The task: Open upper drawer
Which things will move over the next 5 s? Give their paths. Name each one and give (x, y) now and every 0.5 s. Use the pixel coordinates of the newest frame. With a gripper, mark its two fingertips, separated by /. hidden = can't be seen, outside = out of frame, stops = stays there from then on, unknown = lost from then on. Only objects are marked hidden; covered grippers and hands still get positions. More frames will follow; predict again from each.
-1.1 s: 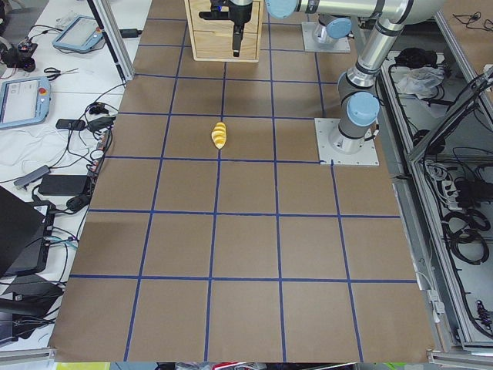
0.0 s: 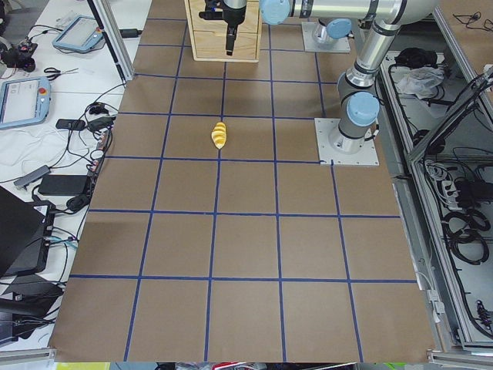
black gripper: (230, 55)/(230, 49) (226, 50)/(226, 44) (223, 44)/(223, 38) (220, 38)/(220, 32) (220, 38)/(220, 33) (220, 38)/(220, 34) (220, 39)/(220, 34) stops

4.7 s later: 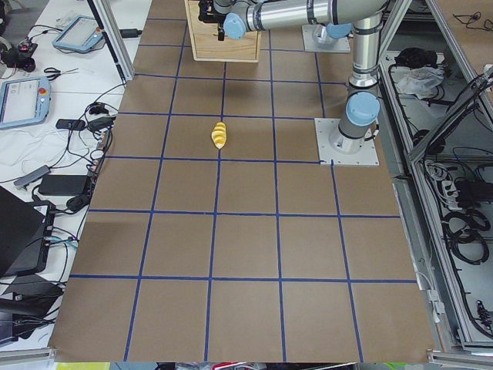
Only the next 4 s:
black gripper: (221, 42)/(221, 37) (222, 43)/(222, 39) (222, 45)/(222, 40) (223, 47)/(223, 42) (224, 48)/(224, 44) (224, 49)/(224, 45) (224, 49)/(224, 45) (228, 53)/(228, 48) (233, 57)/(233, 52)

